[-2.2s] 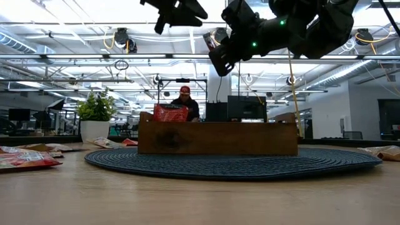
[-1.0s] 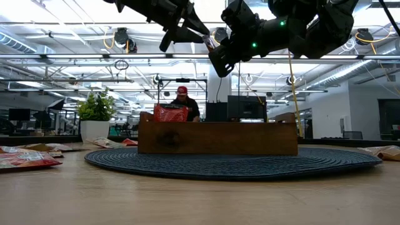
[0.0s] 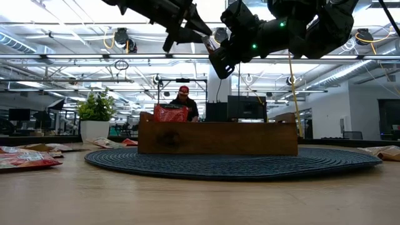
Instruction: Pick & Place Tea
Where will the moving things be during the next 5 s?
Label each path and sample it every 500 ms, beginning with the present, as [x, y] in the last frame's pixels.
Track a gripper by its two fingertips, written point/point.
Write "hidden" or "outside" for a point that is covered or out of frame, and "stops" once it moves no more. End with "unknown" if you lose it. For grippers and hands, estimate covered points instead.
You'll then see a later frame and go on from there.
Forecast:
red strawberry tea packet: [213, 47] [193, 45] [173, 43] [159, 50] [164, 93] [167, 120] [168, 123] [173, 127] stops
robot's left gripper: [208, 40]/[212, 33] [208, 41]/[210, 38] [195, 21]/[196, 21] [154, 40]/[154, 40] [168, 90]/[168, 90] [170, 108]/[170, 108] [172, 108]/[171, 108] [166, 101]/[162, 103] [142, 102]/[144, 103] [129, 135]/[130, 136] [125, 147]/[126, 150]
robot's right gripper: [214, 56]/[214, 56] [214, 56]/[214, 56] [211, 52]/[212, 51] [218, 30]/[220, 30] [220, 34]/[222, 33] [220, 36]/[221, 35] [220, 36]/[221, 36] [220, 36]/[221, 36] [220, 38]/[221, 37] [219, 41]/[221, 41] [219, 43]/[221, 42]

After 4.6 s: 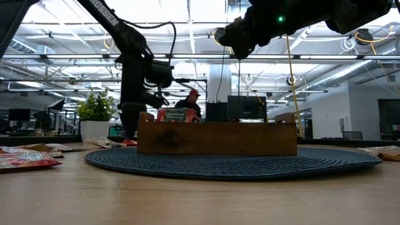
red strawberry tea packet: [133, 143] [125, 143] [123, 143] [123, 143] [123, 143] [122, 142] [126, 130] hidden hidden hidden hidden
robot's left gripper: [127, 139]/[128, 141] [126, 146]/[127, 149] [122, 126]/[122, 128] [121, 130]/[120, 133] [113, 144]/[111, 147] [111, 149]/[109, 152] [115, 144]/[115, 144] [159, 40]/[158, 40] outside outside outside
robot's right gripper: [219, 42]/[221, 42] [219, 43]/[221, 42] [219, 43]/[221, 42] [219, 43]/[221, 42] [219, 42]/[221, 42] [218, 42]/[219, 41] [218, 42]/[220, 41] [210, 37]/[212, 37] outside outside outside

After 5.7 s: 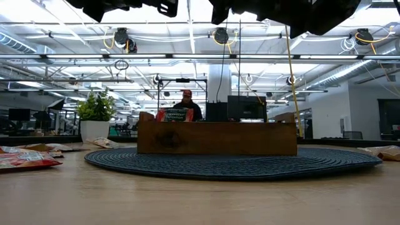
red strawberry tea packet: hidden hidden hidden [207, 51] [203, 47] [201, 47] [194, 42] [184, 60] [175, 85] [171, 101] [173, 108]
robot's left gripper: outside outside [195, 25]/[195, 16] [202, 32]/[202, 21] [218, 43]/[219, 33] [220, 39]/[220, 35] [215, 20]/[215, 20] [174, 28]/[174, 28] [179, 59]/[179, 59] [181, 76]/[181, 75] [181, 84]/[181, 83]
robot's right gripper: outside [198, 21]/[198, 21] [223, 48]/[223, 48] [208, 56]/[208, 56] [209, 56]/[209, 56] [208, 56]/[208, 56] [221, 73]/[221, 73] [218, 64]/[218, 64] [206, 49]/[206, 49] stops

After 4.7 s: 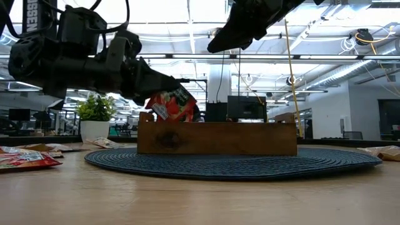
red strawberry tea packet: [171, 104] [175, 110] [175, 114] [175, 116] [175, 116] [176, 117] [172, 119] [170, 120] [169, 119] [169, 121] [169, 125]
robot's left gripper: [181, 82]/[181, 81] [181, 85]/[181, 82] [181, 70]/[181, 67] [186, 81]/[186, 80] [185, 84]/[180, 75] [189, 111]/[183, 105] [178, 107]/[173, 100] [178, 100]/[175, 97] [166, 87]/[166, 87] [167, 119]/[167, 119] [175, 132]/[175, 132]
robot's right gripper: [206, 49]/[206, 49] [205, 52]/[205, 53] [202, 79]/[203, 81] [210, 81]/[210, 84] [222, 87]/[221, 89] [228, 85]/[226, 88] [227, 85]/[226, 87] [227, 85]/[225, 87] [232, 89]/[230, 91] stops

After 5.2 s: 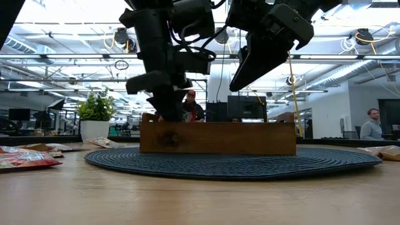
red strawberry tea packet: [174, 128] [176, 128] [168, 128] [166, 128] [166, 128] [163, 129] stops
wooden tea box: [218, 136] [218, 136] [212, 136] stops
robot's left gripper: [179, 130]/[179, 130] [183, 125]/[183, 125] [172, 130]/[172, 130] [165, 136]/[165, 136] [172, 144]/[172, 144] [172, 140]/[171, 140] [181, 72]/[181, 71] [174, 26]/[173, 24] [171, 39]/[168, 35] stops
robot's right gripper: [230, 88]/[228, 90] [230, 88]/[229, 90] [230, 88]/[229, 90] [230, 88]/[229, 90] [230, 88]/[229, 90] [230, 88]/[228, 90] [261, 89]/[259, 92] [365, 127]/[372, 127] [392, 166]/outside outside [355, 138]/[356, 138]

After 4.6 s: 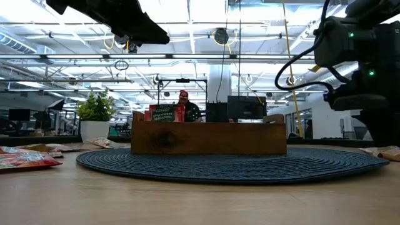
red strawberry tea packet: hidden hidden hidden [217, 71] [216, 69] [215, 67] [215, 67] [206, 60] [189, 66] [170, 85] [163, 96]
robot's left gripper: [171, 40]/[168, 35] [175, 35]/[174, 29] [198, 49]/[201, 41] [206, 56]/[210, 47] [207, 55]/[211, 46] [217, 66]/[221, 56] [217, 63]/[221, 54] [214, 52]/[214, 52] [176, 63]/[176, 63] [164, 79]/[164, 79] [164, 81]/[163, 81]
robot's right gripper: outside [324, 117]/[324, 117] [240, 94]/[239, 93] [218, 82]/[218, 81] [216, 79]/[216, 78] [215, 78]/[215, 77] [216, 80]/[216, 79] [215, 78]/[216, 75] [223, 54]/[227, 52] [232, 46]/[236, 47] [231, 42]/[235, 43]

